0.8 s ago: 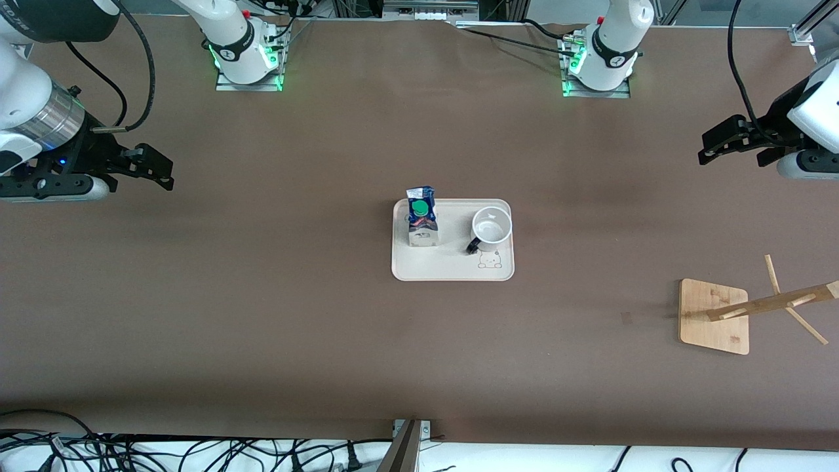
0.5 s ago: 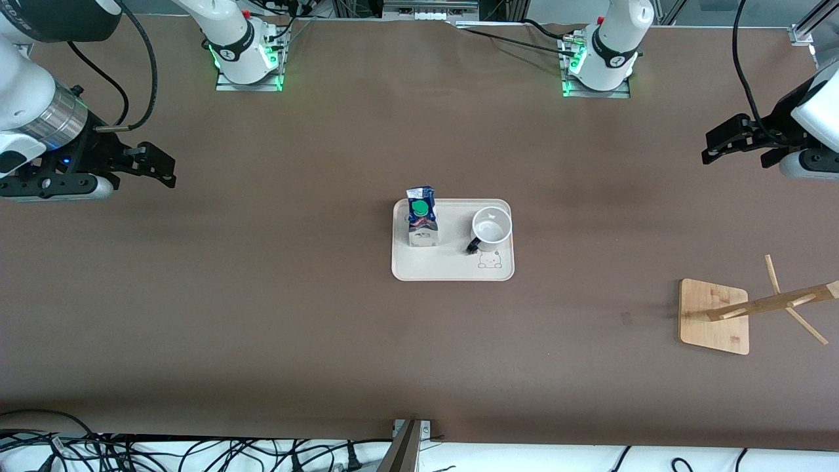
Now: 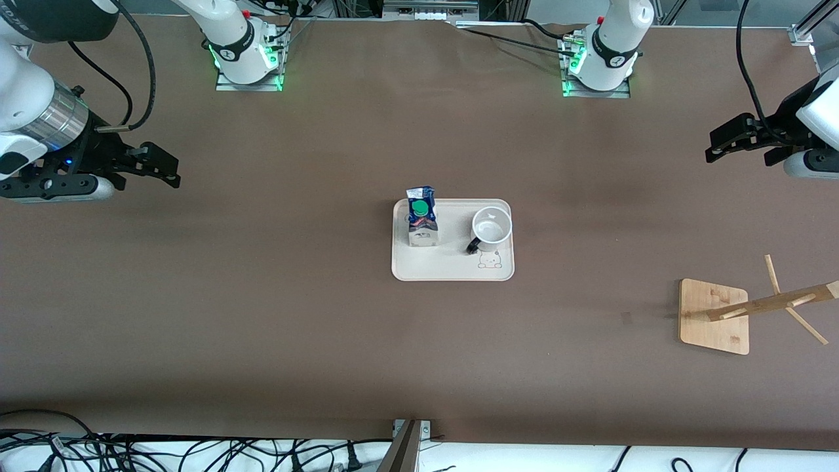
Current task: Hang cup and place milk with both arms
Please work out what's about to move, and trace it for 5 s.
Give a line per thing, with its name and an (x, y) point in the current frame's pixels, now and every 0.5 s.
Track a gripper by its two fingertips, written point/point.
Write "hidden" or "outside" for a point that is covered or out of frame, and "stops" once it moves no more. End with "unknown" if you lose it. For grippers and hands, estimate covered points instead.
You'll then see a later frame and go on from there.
blue and white milk carton: (422, 216) (422, 216) (422, 216) (422, 216) (422, 216) (412, 222) (341, 239) (286, 243) (247, 240) (243, 233) (241, 232)
robot's left gripper: (707, 159)/(762, 162) (705, 154)/(759, 158) (696, 158)/(749, 162) (688, 163)/(740, 168) (686, 164)/(738, 169) (676, 171)/(726, 177) (606, 174)/(652, 187) (525, 203)/(564, 221) (477, 211)/(512, 227) (456, 207)/(488, 221) (455, 209)/(487, 222)
robot's right gripper: (127, 185)/(176, 183) (193, 189)/(239, 181) (334, 190)/(378, 185) (394, 199)/(434, 200) (403, 207)/(439, 209) (410, 213)/(424, 214) (339, 230)/(355, 230) (225, 242)/(240, 240) (221, 239)/(236, 237) (208, 240)/(240, 237) (195, 243)/(233, 240)

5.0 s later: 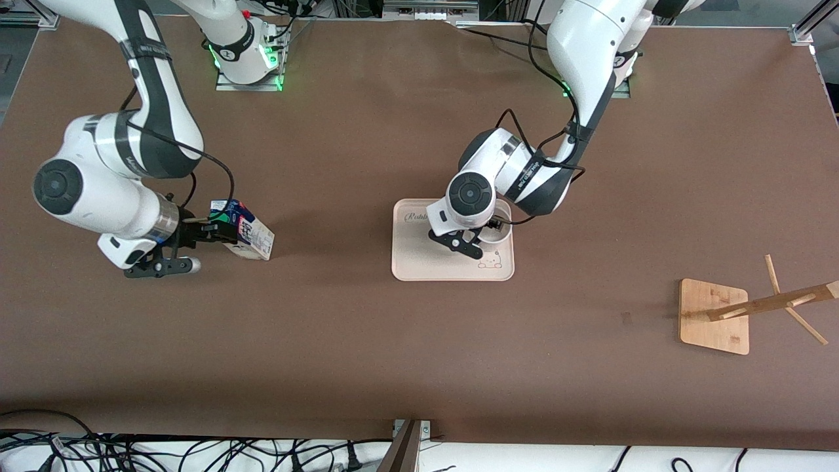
white cup with black handle: (490, 228) (490, 228) (486, 226) (548, 250) (664, 273) (742, 271) (764, 269) (759, 274) (775, 302) (781, 319) (776, 315)
robot's left gripper: (455, 209)/(487, 222) (468, 214)/(479, 219) (466, 217)/(468, 218) (501, 237)/(504, 238) (643, 265)/(646, 265) (713, 272)/(715, 272) (741, 273)/(743, 272) (739, 278)/(741, 277) (752, 278)/(754, 278) (749, 276)/(770, 274) (747, 236)/(794, 238)
robot's right gripper: (195, 243)/(233, 240) (143, 221)/(189, 214) (109, 195)/(160, 189) stops

